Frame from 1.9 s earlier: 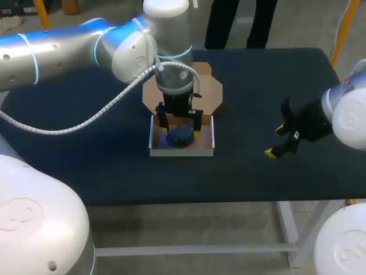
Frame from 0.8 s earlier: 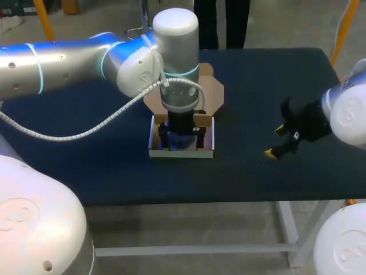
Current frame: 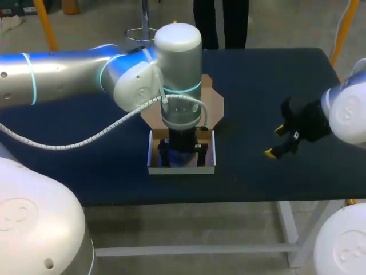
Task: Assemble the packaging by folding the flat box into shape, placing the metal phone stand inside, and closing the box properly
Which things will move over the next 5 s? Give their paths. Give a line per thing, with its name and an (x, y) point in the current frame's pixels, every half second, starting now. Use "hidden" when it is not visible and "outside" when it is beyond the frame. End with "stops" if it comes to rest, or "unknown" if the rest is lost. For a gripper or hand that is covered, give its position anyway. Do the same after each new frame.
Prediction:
robot's left gripper: (183, 166) (181, 171) (186, 157) (175, 143) (159, 131) (140, 120) (131, 115) (128, 112) (128, 111) (125, 107) (132, 106)
robot's right gripper: (276, 141) (276, 141) (276, 141) (276, 141) (276, 141) (273, 139) (267, 121) (263, 108) (255, 97) (248, 91) (240, 87)

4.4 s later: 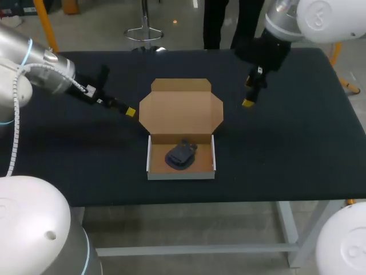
robot's left gripper: (124, 108) (131, 105) (140, 108) (147, 109) (150, 107) (153, 107) (153, 109) stops
robot's right gripper: (249, 92) (242, 88) (234, 83) (227, 80) (225, 78) (224, 77) (224, 78) (223, 78) (223, 78) (223, 76) (220, 74)

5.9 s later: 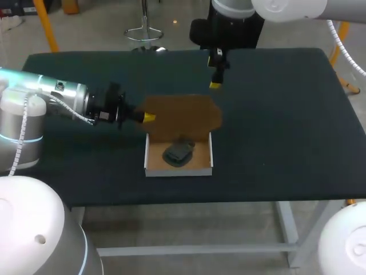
robot's right gripper: (213, 73) (208, 72) (199, 72) (187, 75) (179, 81) (177, 88) (177, 96) (179, 102) (180, 105) stops

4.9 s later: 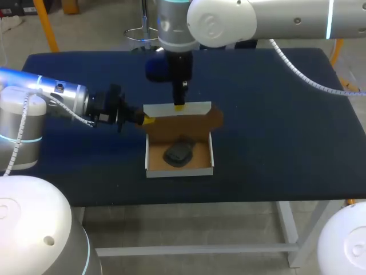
cardboard box: (180, 139) (180, 139) (180, 140) (180, 141) (180, 142) (181, 146) (181, 149) stops
robot's left gripper: (150, 117) (151, 117) (151, 117) (151, 117) (152, 120) (152, 126) (152, 130) (152, 130) (153, 131) (154, 133) (154, 135)
robot's right gripper: (178, 105) (178, 93) (187, 79) (189, 81) (194, 79) (201, 83) (205, 88) (206, 90) (214, 94) (217, 97) (217, 105)

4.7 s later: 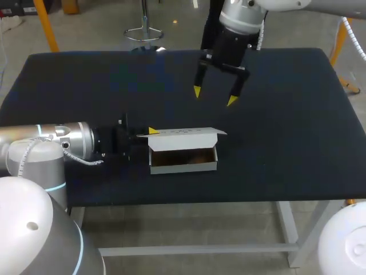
robot's left gripper: (154, 134) (154, 135) (154, 139) (154, 140) (154, 141) (150, 142) (135, 147) (118, 141) (114, 133) (127, 124) (133, 121)
robot's right gripper: (216, 98) (218, 112) (219, 123) (216, 130) (215, 134) (216, 136) (217, 136) stops

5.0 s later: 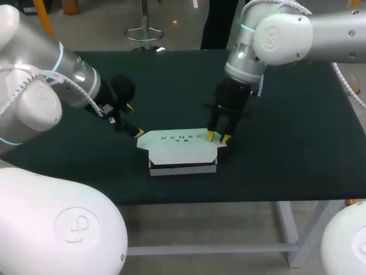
robot's left gripper: (133, 121) (135, 119) (137, 122) (143, 128) (148, 129) (146, 135) (147, 139) (147, 144) (147, 147) stops

